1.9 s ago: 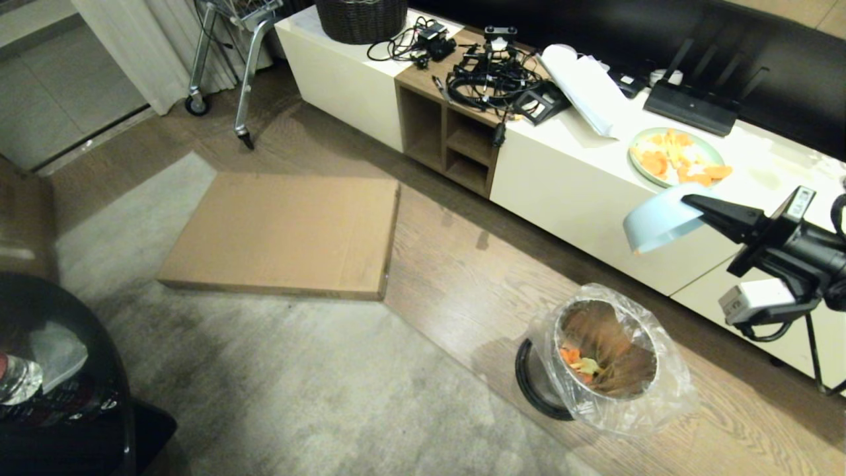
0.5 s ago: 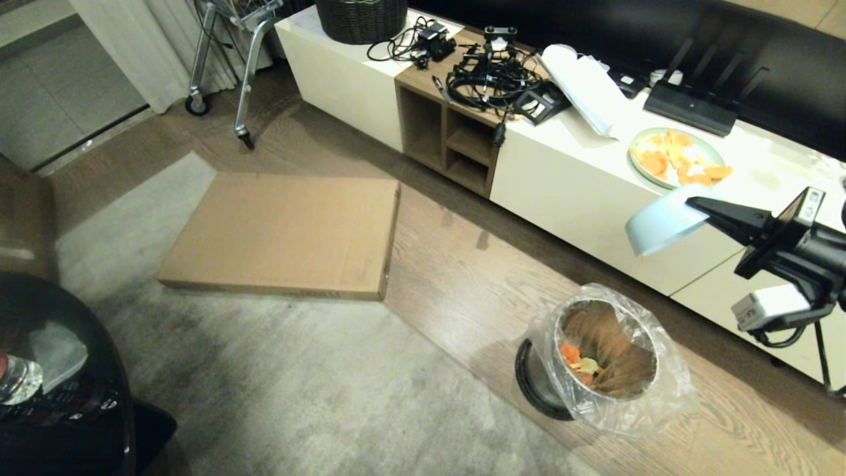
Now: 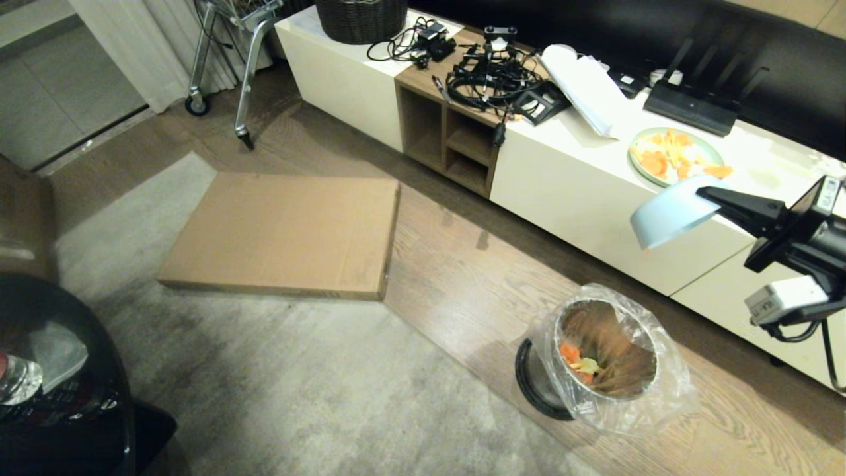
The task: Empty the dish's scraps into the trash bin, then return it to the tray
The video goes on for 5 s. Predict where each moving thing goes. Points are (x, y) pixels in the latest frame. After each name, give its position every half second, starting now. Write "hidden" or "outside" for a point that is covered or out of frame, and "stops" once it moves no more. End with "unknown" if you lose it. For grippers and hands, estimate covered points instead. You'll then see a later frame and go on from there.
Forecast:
light blue bowl: (675, 212) (685, 203) (686, 195) (681, 191) (677, 187) (674, 183) (685, 180) (698, 176) (698, 177) (709, 135) (696, 155)
orange peel scrap: hidden hidden hidden hidden hidden (636, 217) (646, 213) (657, 205) (656, 209) (667, 172) (660, 191)
robot's right gripper: (719, 197) (729, 189) (731, 178) (716, 179) (719, 155) (709, 164) (735, 154) (738, 157) (740, 154) (759, 112) (746, 131)

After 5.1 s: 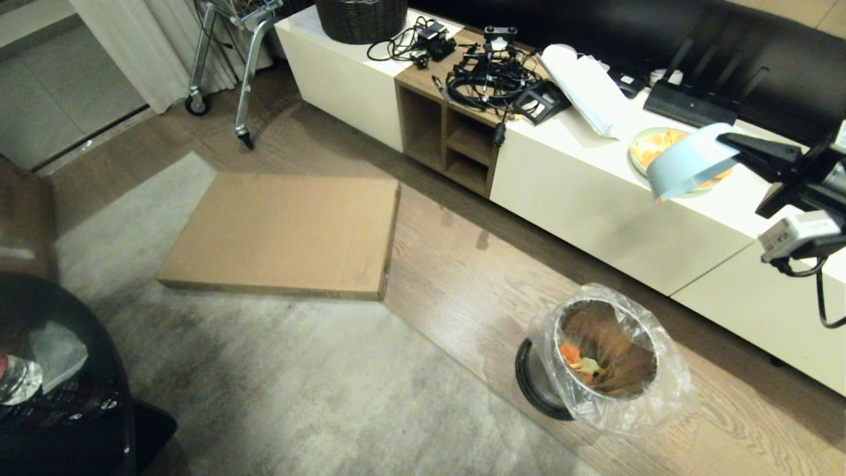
light blue bowl: (693, 161) (679, 187) (665, 213) (662, 243) (661, 273) (661, 303) (680, 311) (711, 287) (709, 245) (686, 211) (693, 139)
orange peel scrap: (658, 197) (648, 219) (637, 242) (637, 269) (638, 298) (639, 325) (659, 331) (690, 304) (689, 265) (659, 239) (655, 181)
robot's right gripper: (737, 149) (706, 201) (691, 207) (681, 210) (695, 234) (683, 283) (708, 295) (744, 274) (734, 224) (720, 196) (746, 118)

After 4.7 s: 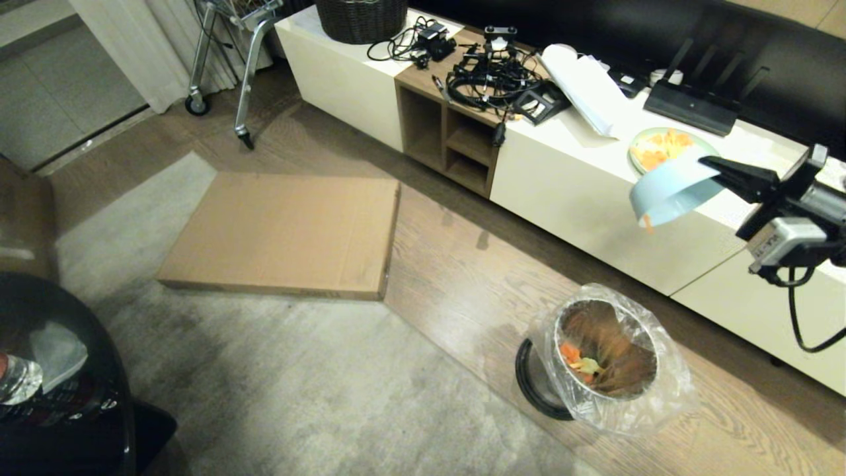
light blue bowl: (677, 185) (707, 99) (726, 54) (735, 49) (756, 15) (752, 23) (730, 69) (703, 136) (714, 278) (732, 359) (767, 429)
orange peel scrap: (646, 221) (662, 146) (673, 107) (678, 101) (687, 73) (671, 110) hidden hidden hidden hidden hidden
robot's right gripper: (722, 164) (768, 69) (792, 23) outside outside outside (798, 31) (748, 128) (754, 277) (778, 351) (817, 430)

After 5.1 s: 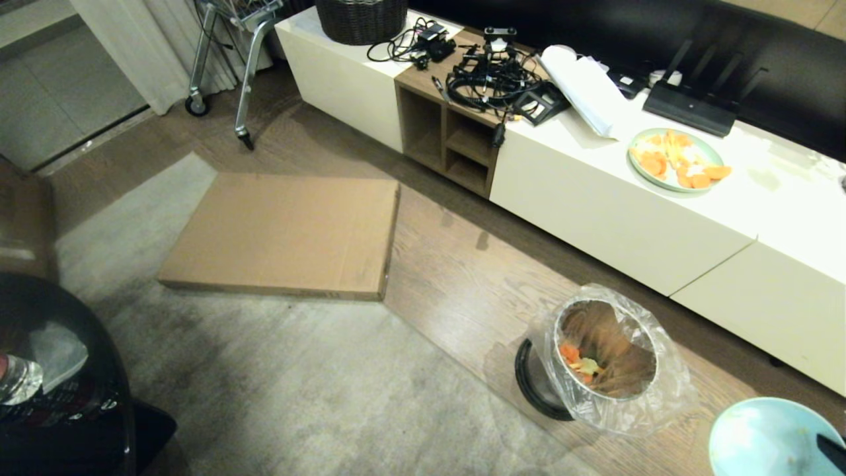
light blue bowl: (777, 448) (803, 473) (805, 474) (805, 475) stops
robot's right gripper: (830, 453) outside outside outside outside stops

